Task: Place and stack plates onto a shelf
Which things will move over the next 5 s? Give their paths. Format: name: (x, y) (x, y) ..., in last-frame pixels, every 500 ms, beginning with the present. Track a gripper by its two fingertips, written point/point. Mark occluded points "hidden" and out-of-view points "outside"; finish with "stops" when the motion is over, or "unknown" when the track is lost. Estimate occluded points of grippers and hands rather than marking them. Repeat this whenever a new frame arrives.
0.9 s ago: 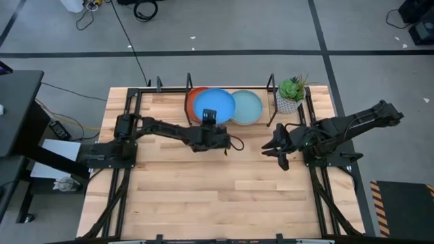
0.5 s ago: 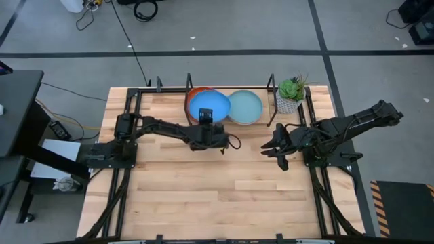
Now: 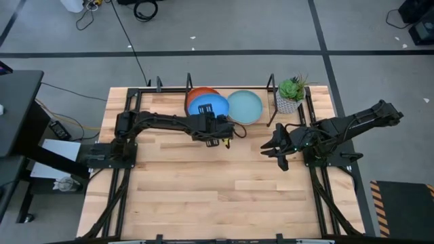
blue plate: (209, 110) (207, 105) (205, 103) stops
robot's left gripper: (210, 116)/(211, 124) (206, 115)/(207, 121) (212, 119)/(213, 126) (210, 113)/(211, 119) (216, 123)/(217, 131) (195, 139)/(194, 145) (182, 139)/(182, 144) (172, 137)/(172, 143) stops
robot's right gripper: (261, 153)/(261, 149) (261, 153)/(261, 149) (261, 153)/(261, 149) (262, 155)/(262, 151) (261, 156)/(261, 152) (264, 151)/(264, 149) (271, 139)/(271, 137) stops

